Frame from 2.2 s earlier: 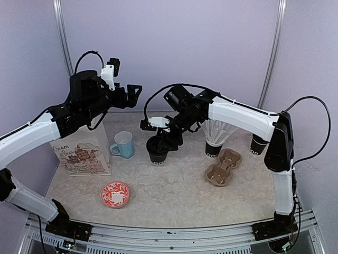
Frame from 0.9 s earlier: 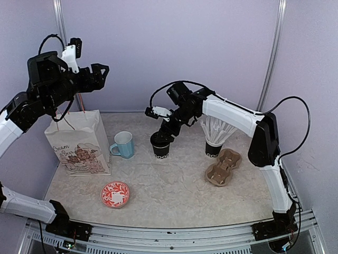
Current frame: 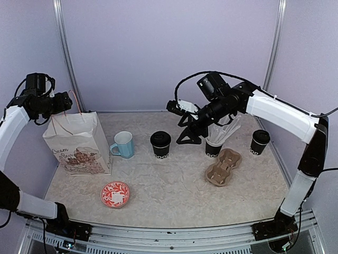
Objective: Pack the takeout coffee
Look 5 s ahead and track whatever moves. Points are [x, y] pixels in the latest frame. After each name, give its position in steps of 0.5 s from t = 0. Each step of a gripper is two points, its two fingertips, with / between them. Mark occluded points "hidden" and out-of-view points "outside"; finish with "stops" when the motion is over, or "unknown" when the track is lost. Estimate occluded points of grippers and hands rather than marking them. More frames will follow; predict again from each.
white paper bag with orange handles: [80, 144] [82, 136] [93, 102] [138, 157] [167, 159] [170, 170] [167, 174] [171, 173] stops
brown cardboard cup carrier: [223, 167] [223, 167] [223, 167] [223, 167] [223, 167] [223, 167] [224, 167] [229, 167] [232, 169] [237, 169] [247, 168]
robot's left gripper: [56, 109]/[72, 102] [73, 98]/[73, 98] [77, 63]/[77, 63] [143, 91]/[144, 91] [169, 119]/[169, 119] [173, 124]/[173, 124] [171, 135]/[172, 135] [158, 130]/[168, 132] [153, 127]/[162, 132] [148, 123]/[157, 127] [148, 126]/[156, 131]
robot's right gripper: [178, 142]/[180, 126] [181, 145]/[182, 128] [192, 155]/[191, 137] [213, 177]/[211, 159] [223, 178]/[223, 168] [223, 179]/[224, 171] [222, 182]/[222, 176] [231, 183]/[231, 178] [235, 179]/[236, 173] [245, 182]/[247, 172] [261, 176]/[263, 167]

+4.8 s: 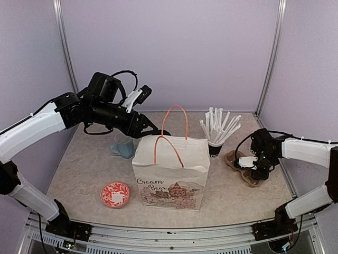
brown cardboard cup carrier: [245, 168] [251, 168] [251, 168] [251, 168] [251, 167] [254, 152] [257, 129] [261, 105] [220, 100] [174, 120] [171, 131]
robot's left gripper: [148, 126]/[157, 130] [148, 126]/[157, 130] [149, 125]/[157, 129] [149, 125]/[157, 130] [149, 127]/[157, 131] [149, 127]/[157, 131] [150, 120]/[158, 124] [150, 118]/[158, 122] [143, 118]/[152, 122] [142, 117]/[151, 120] [138, 116]/[147, 118]
robot's right gripper: [254, 178]/[256, 168] [253, 168]/[255, 160] [248, 169]/[251, 163] [249, 168]/[252, 163] [249, 168]/[252, 164] [249, 167]/[252, 164] [255, 151]/[258, 148] [264, 110]/[267, 107] [225, 104]/[225, 98] [182, 123]/[179, 117] [172, 136]/[171, 130]

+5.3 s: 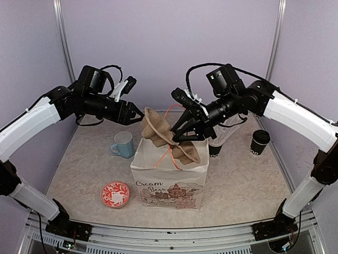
white paper bag with orange handles: [170, 174] [171, 172] [171, 172] [171, 173] [173, 174] [180, 174] [188, 172] [192, 169] [196, 171] stops
brown cardboard cup carrier: [170, 137] [168, 127] [168, 126] [170, 133] [173, 147] [178, 153] [181, 159] [186, 166] hidden hidden hidden
robot's left gripper: [136, 116]/[144, 118] [123, 120]/[126, 129] [151, 139]/[154, 153] [163, 147]/[164, 159] [167, 158]/[166, 169] [156, 115]/[158, 136] [117, 85]/[129, 93] [117, 95]/[127, 101] [119, 98]/[127, 105] [121, 100]/[128, 106] [148, 103]/[156, 114]
robot's right gripper: [174, 139]/[172, 134] [174, 130]/[172, 124] [174, 129]/[172, 124] [174, 131]/[172, 126] [177, 149]/[175, 144] [183, 156]/[182, 150] [185, 166]/[184, 161] [190, 168]/[188, 163] [195, 178]/[193, 172] [196, 187]/[192, 178] [199, 179]/[191, 164]

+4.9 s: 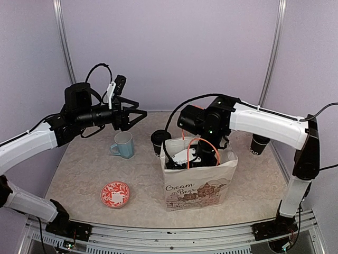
white paper bag with orange handles: [198, 173] [198, 173] [198, 173] [196, 176] [187, 175] stops
robot's left gripper: [138, 105]/[146, 114] [171, 108]/[179, 118] [187, 115]/[192, 121] [185, 127]/[185, 127] [187, 132]/[187, 133] stops
robot's right gripper: [198, 185]/[192, 171] [203, 160]/[195, 142] [227, 108]/[226, 88] [255, 119]/[263, 109] [260, 136]/[265, 125] [259, 137]/[263, 126] [260, 140]/[264, 130] stops

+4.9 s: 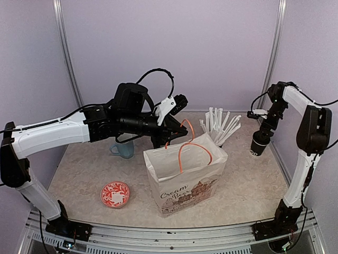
white paper bag with orange handles: [185, 174] [185, 174] [185, 174] [184, 173] [185, 172] [184, 169] [184, 168] [185, 168] [185, 172] [187, 176] [191, 182]
black lidded coffee cup: [259, 143] [259, 143] [260, 146] [250, 111] [233, 111] [220, 131] [200, 139] [190, 146] [197, 159] [201, 169] [204, 180]
robot's left gripper: [186, 131]/[187, 133] [186, 132]/[187, 135] [186, 132]/[187, 135] [186, 133]/[187, 136] [189, 121]/[189, 122] [189, 116]/[189, 117] [188, 119]/[188, 119] [182, 114]/[189, 121] [155, 102]/[165, 110] [158, 109]/[168, 114] [168, 126]/[176, 131]
robot's right gripper: [261, 140]/[265, 130] [261, 141]/[265, 133] [262, 142]/[266, 135] [266, 106]/[271, 95] [246, 111]/[243, 93] [240, 135]/[233, 114] [205, 151]/[199, 133] [198, 154]/[191, 135] [205, 164]/[197, 145] [213, 171]/[205, 150] [220, 182]/[210, 161]

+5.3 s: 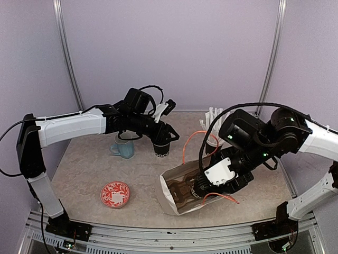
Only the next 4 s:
white paper bag with orange handles: [193, 185] [196, 193] [197, 195] [199, 197] [199, 195] [198, 195] [197, 195] [197, 195] [193, 197]
brown cardboard cup carrier: [188, 188] [189, 190] [191, 192] [192, 193] [192, 193] [191, 192] [190, 193] [190, 205] [189, 209]
robot's left gripper: [171, 134]/[178, 138] [173, 143]/[180, 148] [177, 147]/[183, 152] [179, 149]/[185, 153] [179, 150]/[185, 155] [178, 152]/[184, 157] [174, 154]/[180, 158] [171, 149]/[177, 152] [170, 148]/[176, 151]
robot's right gripper: [220, 190]/[210, 169] [217, 189]/[208, 169] [219, 189]/[210, 171] [220, 191]/[211, 174] [216, 192]/[207, 175] [215, 192]/[205, 176] [211, 192]/[201, 176] [214, 201]/[202, 186] [212, 205]/[201, 190]

